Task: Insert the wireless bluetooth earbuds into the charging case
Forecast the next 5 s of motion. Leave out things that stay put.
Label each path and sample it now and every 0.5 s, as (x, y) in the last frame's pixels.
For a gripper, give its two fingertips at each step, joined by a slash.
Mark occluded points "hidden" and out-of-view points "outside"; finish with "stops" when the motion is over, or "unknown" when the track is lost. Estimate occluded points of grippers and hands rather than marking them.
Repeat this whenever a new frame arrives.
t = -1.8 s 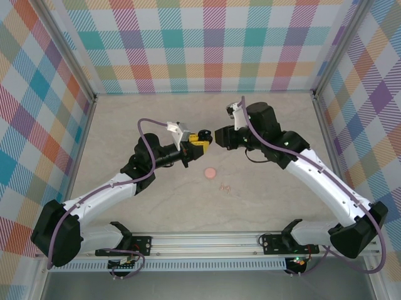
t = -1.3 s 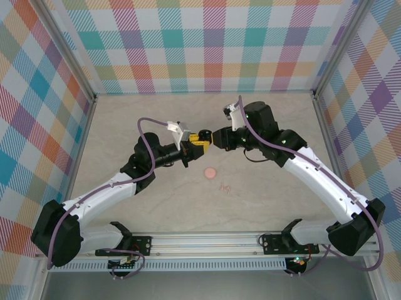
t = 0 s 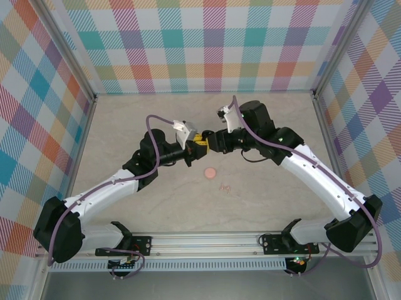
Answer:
black charging case: (209, 137) (210, 138) (212, 138) (216, 139) (220, 140) (222, 140) (225, 140) (227, 141) hidden (206, 133) (206, 133)
robot's left gripper: (209, 140)/(211, 144) (210, 141)/(212, 145) (212, 142)/(214, 145) (218, 141)/(219, 145) (222, 145)/(222, 149) (224, 144)/(224, 148) (227, 144)/(227, 148) (223, 134)/(225, 137) (209, 126)/(212, 126) (205, 135)/(209, 134) (193, 134)/(204, 133)
robot's right gripper: (206, 142)/(211, 140) (206, 140)/(211, 137) (229, 130)/(234, 129) (227, 139)/(231, 139) (220, 138)/(223, 138) (224, 137)/(227, 136) (227, 139)/(229, 138) (235, 135)/(240, 134) (239, 142)/(246, 141) (235, 150)/(242, 150) (231, 156)/(239, 155)

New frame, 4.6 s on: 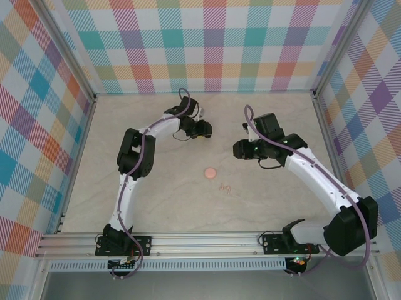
robot's left gripper: (204, 135)/(210, 133) (189, 132)/(201, 131) (189, 152)/(197, 151) (203, 163)/(207, 163) (202, 167)/(205, 166) (197, 169)/(201, 169) (198, 168)/(201, 167) (198, 172)/(200, 172) (197, 175)/(200, 175) (192, 166)/(198, 164) (197, 170)/(203, 168)
robot's right gripper: (234, 151)/(242, 151) (229, 157)/(237, 157) (221, 169)/(226, 169) (217, 176)/(220, 176) (214, 170)/(216, 170) (213, 167)/(216, 168) (215, 170)/(218, 170) (213, 173)/(216, 173) (213, 170)/(216, 170) (215, 167)/(220, 168) (210, 170)/(214, 171)

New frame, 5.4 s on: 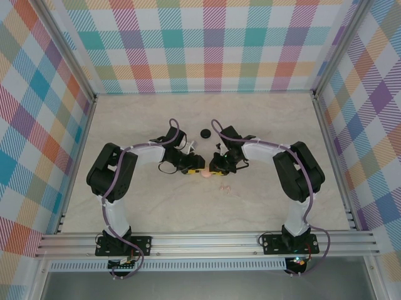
pink charging case: (206, 172) (206, 172) (206, 172) (206, 172) (205, 169) (206, 160) (208, 149) (209, 146) (210, 146) stops
robot's left gripper: (199, 171)/(205, 168) (200, 173)/(206, 170) (202, 172)/(207, 170) (204, 172)/(207, 169) (204, 171)/(206, 170) (205, 155)/(207, 154) (207, 145)/(209, 144) (209, 145)/(210, 145) stops
robot's right gripper: (210, 172)/(213, 173) (210, 172)/(213, 173) (210, 172)/(213, 173) (210, 172)/(213, 173) (213, 170)/(217, 171) (217, 153)/(222, 155) (213, 150)/(217, 150) (213, 149)/(214, 149) (213, 149)/(213, 149) (214, 146)/(214, 146) (214, 145)/(215, 145)

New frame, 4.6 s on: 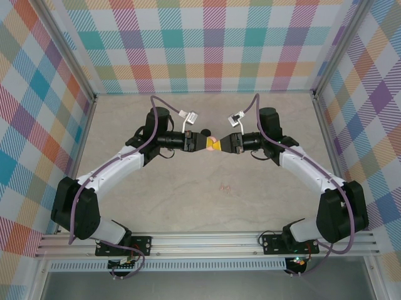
pink charging case: (211, 143) (211, 142) (211, 141) (212, 140) (213, 141) (214, 142) (214, 144) (214, 147) stops
robot's left gripper: (210, 144)/(213, 144) (210, 144)/(213, 145) (211, 147)/(214, 147) (212, 146)/(215, 146) (213, 146)/(215, 146) (213, 147)/(215, 148) (212, 149)/(213, 151) (213, 151)/(214, 153) (214, 155)/(215, 158) (214, 156)/(214, 159) (214, 152)/(215, 156)
robot's right gripper: (214, 146)/(214, 146) (214, 145)/(215, 145) (214, 143)/(215, 143) (215, 143)/(216, 143) (216, 145)/(217, 144) (217, 147)/(218, 147) (218, 147)/(221, 145) (218, 148)/(221, 147) (220, 146)/(224, 144) (223, 143)/(230, 141) (239, 141)/(249, 141)

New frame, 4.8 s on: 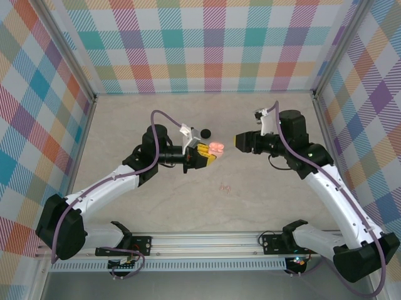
pink charging case: (216, 150) (215, 146) (214, 143) stops
pink earbud: (228, 189) (228, 189) (228, 189) (228, 189) (228, 189) (230, 188) (233, 185) stops
robot's left gripper: (214, 154)/(215, 157) (214, 149)/(215, 153) (213, 146)/(214, 151) stops
robot's right gripper: (234, 138)/(243, 137) (235, 156)/(245, 157) (231, 176)/(240, 179) (225, 186)/(233, 188) (225, 187)/(232, 188) (227, 187)/(232, 188) (230, 182)/(235, 182) stops

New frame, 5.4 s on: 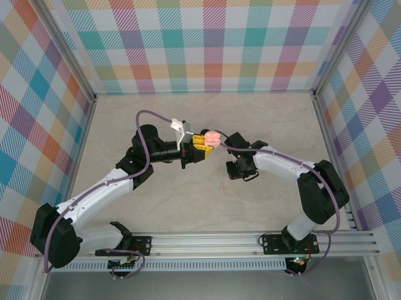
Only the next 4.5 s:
robot's right gripper: (232, 175)/(236, 175) (231, 180)/(234, 178) (226, 181)/(235, 178) (227, 181)/(236, 179) (228, 180)/(235, 179) (229, 180)/(235, 180) (231, 179)/(234, 179) (231, 168)/(235, 168) (232, 155)/(236, 154) (231, 142)/(235, 141)

